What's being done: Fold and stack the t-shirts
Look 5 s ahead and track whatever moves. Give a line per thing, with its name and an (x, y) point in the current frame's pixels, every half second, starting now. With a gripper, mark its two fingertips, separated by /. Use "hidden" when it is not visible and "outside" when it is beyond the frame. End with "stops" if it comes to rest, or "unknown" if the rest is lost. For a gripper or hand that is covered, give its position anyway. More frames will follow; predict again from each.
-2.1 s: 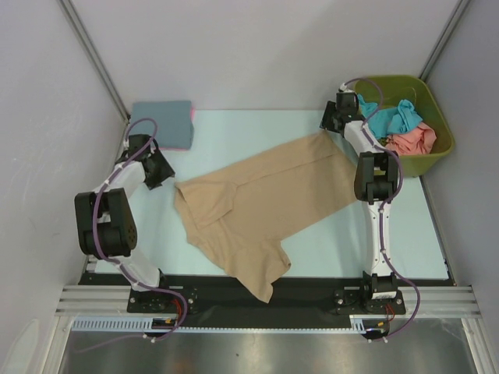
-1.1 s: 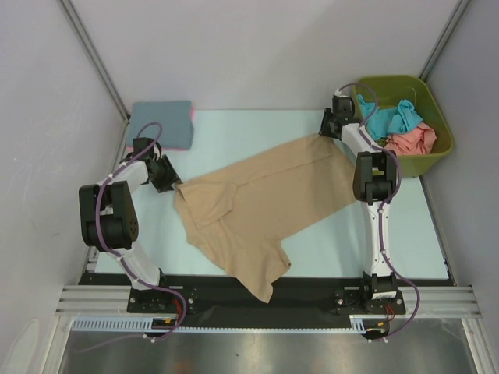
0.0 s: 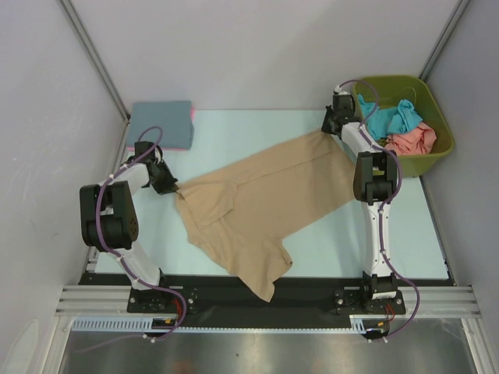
tan t-shirt: (265, 204) (266, 203) (266, 203) (266, 202) (266, 202) (266, 202) (267, 202) (265, 202) (252, 198) (239, 195) (239, 195)
robot's left gripper: (178, 189)/(178, 189) (179, 193)/(179, 193) (179, 193)/(179, 193) (179, 193)/(179, 193) (178, 194)/(179, 194) (163, 192)/(175, 184) (171, 205)/(186, 195) (180, 203)/(180, 202) (160, 186)/(160, 186) (148, 181)/(161, 173) (169, 173)/(179, 168)
robot's right gripper: (326, 128)/(326, 128) (322, 127)/(329, 129) (324, 132)/(324, 132) (324, 124)/(324, 124) (319, 123)/(326, 124) (324, 120)/(335, 123) (313, 140)/(323, 142) (312, 144)/(322, 147) (312, 149)/(322, 152) (310, 148)/(316, 152) (314, 143)/(320, 148)

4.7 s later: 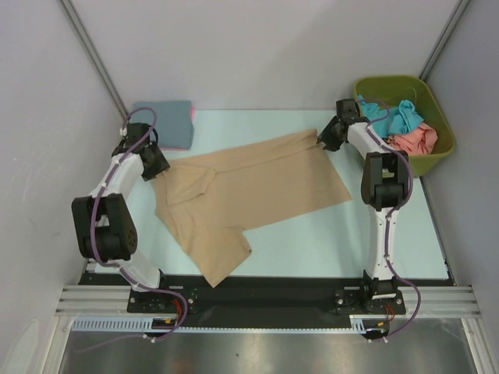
robot's left gripper: (156, 176)/(166, 170) (173, 178)/(182, 173) (175, 180)/(184, 175) (175, 180)/(184, 175) (175, 180)/(184, 175) (168, 190)/(178, 185) (161, 186)/(169, 182) (166, 200)/(172, 196) (165, 203)/(172, 199) (169, 200)/(169, 200) (157, 152)/(157, 152)
robot's right gripper: (317, 143)/(323, 148) (312, 142)/(318, 147) (314, 144)/(315, 145) (317, 145)/(317, 145) (319, 149)/(319, 149) (320, 149)/(320, 149) (319, 148)/(319, 148) (318, 148)/(318, 148) (318, 148)/(318, 148) (318, 147)/(318, 147) (316, 140)/(316, 140)

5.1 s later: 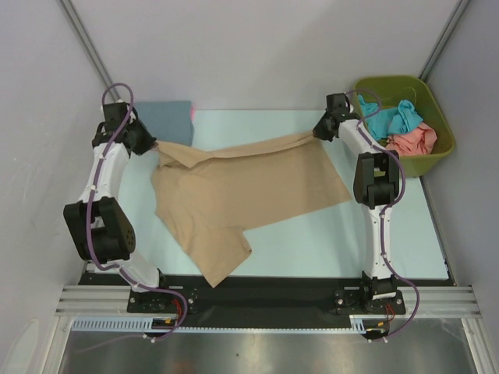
robot's left gripper: (156, 144)/(156, 144) (149, 117)/(149, 117) (149, 109)/(149, 109) (154, 129)/(154, 129) (155, 129)/(155, 129) (157, 143)/(157, 143) (161, 163)/(161, 163) (161, 168)/(161, 168) (163, 176)/(163, 176) (164, 184)/(164, 184) (163, 192)/(166, 190)
robot's right gripper: (316, 136)/(316, 136) (314, 116)/(314, 116) (313, 110)/(313, 110) (313, 110)/(313, 110) (309, 114)/(309, 114) (313, 123)/(313, 123) (316, 131)/(316, 131) (319, 140)/(319, 140) stops

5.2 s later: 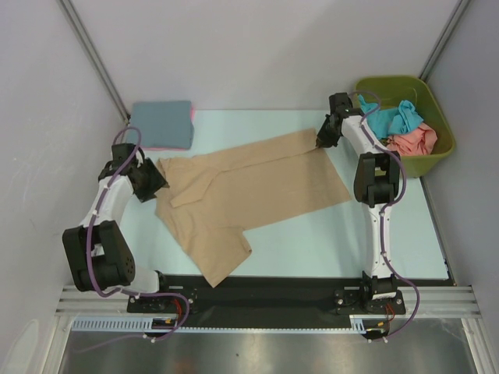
robot's left gripper: (155, 195)/(167, 186) (149, 163)/(160, 156) (155, 167)/(163, 162) (158, 163)/(164, 159) (158, 161)/(162, 158) (159, 158)/(159, 158) (155, 160)/(155, 160) (149, 159)/(154, 155) (155, 158)/(169, 151) (189, 194)/(203, 190) (186, 216)/(194, 212)
robot's right gripper: (317, 146)/(319, 147) (315, 126)/(328, 131) (308, 123)/(322, 127) (308, 121)/(323, 126) (307, 128)/(319, 132) (309, 130)/(314, 132) (316, 130)/(316, 130) (316, 129)/(319, 130) (315, 116)/(331, 122) (244, 151)/(257, 158) (293, 185)/(300, 188)

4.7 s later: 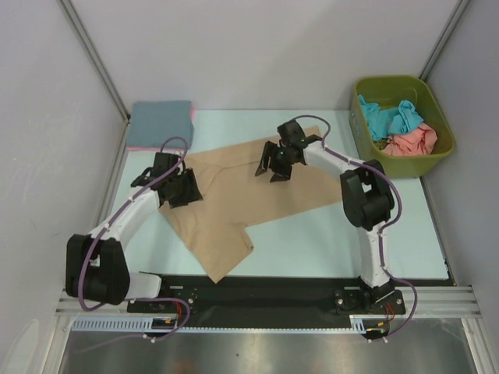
tan t-shirt: (242, 191) (242, 191) (242, 191) (242, 191) (241, 191) (241, 191) (241, 190) (241, 189) (242, 184) (245, 172) (244, 168)
robot's left gripper: (188, 203)/(201, 198) (184, 237)/(190, 232) (191, 268)/(201, 258) (201, 261)/(202, 259) (195, 255)/(195, 255) (192, 252)/(192, 252) (190, 249)/(190, 249) (188, 244)/(188, 244) (186, 227)/(186, 227) (178, 193)/(178, 193) (173, 172)/(173, 172)
robot's right gripper: (257, 175)/(271, 180) (323, 189)/(329, 192) (331, 192)/(339, 196) (336, 194)/(345, 199) (343, 196)/(356, 206) (350, 198)/(357, 204) (350, 194)/(355, 199) (351, 196)/(351, 196) (351, 187)/(351, 187) (341, 158)/(341, 158) (332, 148)/(332, 148)

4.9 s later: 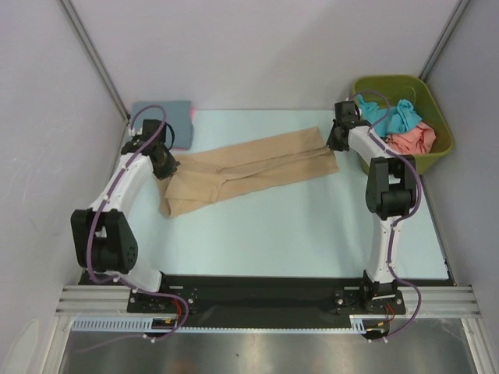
robot's left gripper: (172, 173)/(172, 173) (176, 169)/(176, 169) (174, 166)/(174, 166) (177, 164)/(177, 164) (170, 165)/(170, 165) (171, 169)/(176, 166) (162, 180)/(174, 172) (165, 209)/(180, 197) (164, 225)/(177, 210) (162, 228)/(174, 214) (159, 219)/(172, 203)
robot's right gripper: (333, 148)/(333, 148) (329, 148)/(329, 148) (328, 145)/(328, 145) (327, 146)/(327, 146) (327, 143)/(327, 143) (325, 143)/(333, 146) (327, 150)/(341, 157) (325, 159)/(335, 165) (327, 170)/(338, 176) (328, 169)/(339, 174) (327, 166)/(341, 172)

